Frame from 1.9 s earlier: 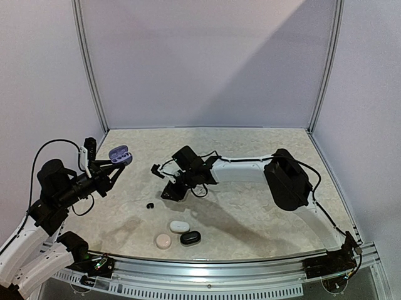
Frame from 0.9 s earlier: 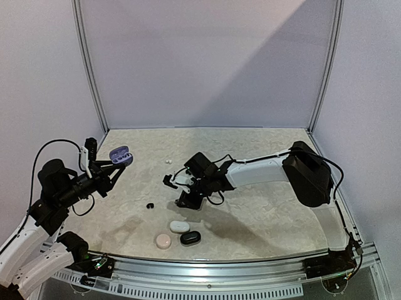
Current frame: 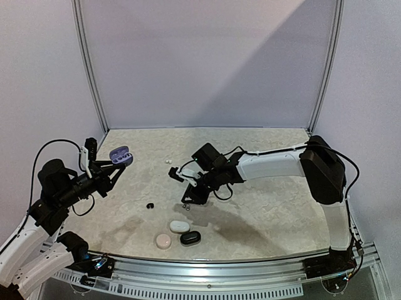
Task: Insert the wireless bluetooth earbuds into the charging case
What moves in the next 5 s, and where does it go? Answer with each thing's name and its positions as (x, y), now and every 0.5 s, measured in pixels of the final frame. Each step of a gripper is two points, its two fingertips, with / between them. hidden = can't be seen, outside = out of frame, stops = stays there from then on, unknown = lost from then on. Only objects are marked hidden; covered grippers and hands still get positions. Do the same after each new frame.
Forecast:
purple charging case: (121, 156) (121, 156) (121, 156) (121, 156) (122, 157) (122, 158) (122, 158) (122, 158) (122, 158) (125, 161) (131, 168)
metallic purple earbud: (186, 207) (187, 208) (187, 209) (187, 209) (187, 209) (186, 210) (184, 211) (183, 212) (181, 211) (175, 189) (152, 154)
robot's left gripper: (119, 162)/(124, 165) (119, 162)/(123, 165) (119, 162)/(123, 165) (119, 162)/(124, 166) (120, 164)/(124, 167) (120, 164)/(124, 167) (120, 164)/(125, 167) (120, 164)/(125, 167) (120, 164)/(125, 168) (122, 166)/(126, 169) (129, 171)/(133, 177)
robot's right gripper: (183, 202)/(186, 196) (183, 204)/(185, 200) (185, 208)/(187, 204) (185, 208)/(188, 203) (185, 205)/(188, 201) (187, 207)/(190, 204) (185, 209)/(187, 207) (183, 210)/(185, 208) (183, 210)/(183, 210) (177, 193)/(178, 193) (155, 143)/(155, 142)

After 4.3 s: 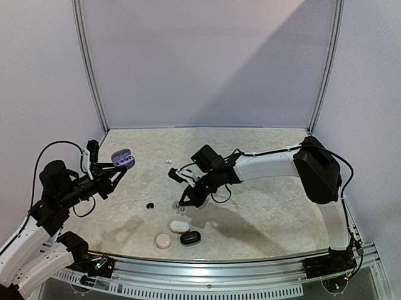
purple charging case: (123, 159) (129, 165) (135, 172) (137, 177) (139, 180) stops
metallic purple earbud: (180, 208) (165, 154) (126, 153) (130, 169) (133, 183) stops
robot's left gripper: (121, 165)/(125, 168) (127, 170)/(131, 175) (133, 177)/(136, 183) (135, 181)/(137, 189) (135, 184)/(137, 191) stops
robot's right gripper: (180, 205)/(181, 204) (166, 152)/(167, 151) (129, 150)/(129, 149) (130, 175)/(130, 175) (134, 179)/(134, 179) (135, 182)/(135, 180) (135, 183)/(135, 181) (135, 188)/(134, 179) (134, 178)/(134, 171) (132, 179)/(132, 174) (132, 183)/(132, 182)

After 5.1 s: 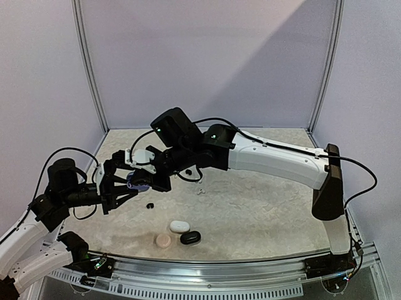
purple charging case: (138, 181) (138, 181) (137, 181) (136, 184) (136, 183) (137, 182) (152, 179) (226, 184) (230, 194) (233, 191) (233, 191)
robot's left gripper: (135, 184)/(137, 192) (134, 183)/(137, 191) (133, 183)/(136, 191) (132, 182)/(134, 191) (133, 184)/(136, 193) (134, 182)/(136, 190) (127, 165)/(138, 188) (118, 164)/(134, 174) (117, 163)/(132, 173) stops
robot's right gripper: (132, 183)/(132, 182) (132, 183)/(132, 181) (130, 150)/(130, 147) (133, 178)/(133, 176) (143, 194)/(147, 164) (140, 190)/(141, 180) (154, 181)/(156, 175) (227, 189)/(231, 189) (233, 194)/(239, 194) (232, 179)/(248, 170) (165, 220)/(172, 195)

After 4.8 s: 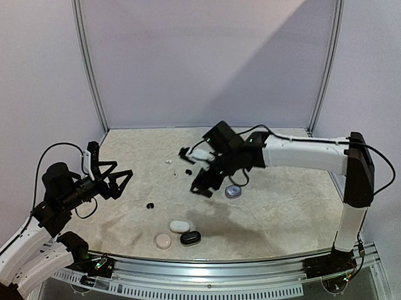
white charging case: (180, 226) (180, 226) (180, 226) (175, 215) (164, 190) hidden hidden hidden hidden (132, 170) (134, 174)
robot's left gripper: (116, 163)/(131, 172) (115, 163)/(130, 172) (116, 164)/(130, 172) (116, 164)/(130, 172) (121, 166)/(132, 174) (127, 171)/(134, 178) (131, 173)/(133, 176) stops
robot's right gripper: (193, 191)/(205, 171) (171, 228)/(177, 206) (175, 232)/(180, 214) (180, 231)/(183, 222) (165, 192)/(167, 180) (144, 180)/(145, 167) (140, 184)/(140, 171) (137, 179)/(137, 166) (135, 179)/(136, 163) (139, 191)/(140, 160) (141, 179)/(141, 160)

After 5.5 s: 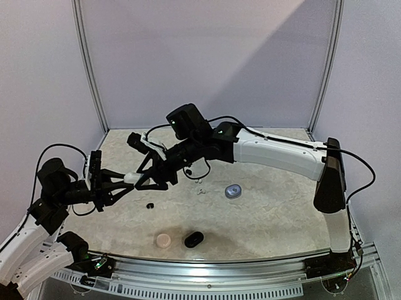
white charging case: (136, 179) (136, 185) (137, 184) (133, 172) (123, 164) (121, 164) stops
robot's left gripper: (132, 179)/(133, 186) (132, 187)/(133, 195) (133, 188)/(134, 195) (129, 173)/(131, 177) (119, 167)/(123, 167) stops
robot's right gripper: (137, 188)/(138, 174) (139, 188)/(141, 176) (142, 179)/(144, 169) (140, 162)/(144, 152) (155, 132)/(167, 128) (166, 147)/(176, 148) (168, 153)/(176, 156) (167, 155)/(172, 157) (166, 159)/(169, 159) (165, 161)/(167, 162) (158, 173)/(161, 172)

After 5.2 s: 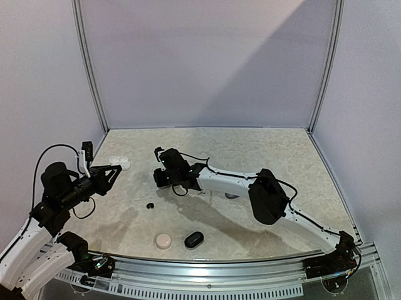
robot's right gripper: (156, 175)/(159, 175) (154, 162)/(160, 159) (165, 156)/(173, 156) (163, 159)/(169, 160) (159, 163)/(165, 164) (159, 167)/(163, 167) (160, 175)/(164, 174) (159, 154)/(169, 153) (164, 158)/(173, 160) (161, 159)/(168, 162) (158, 164)/(164, 166)

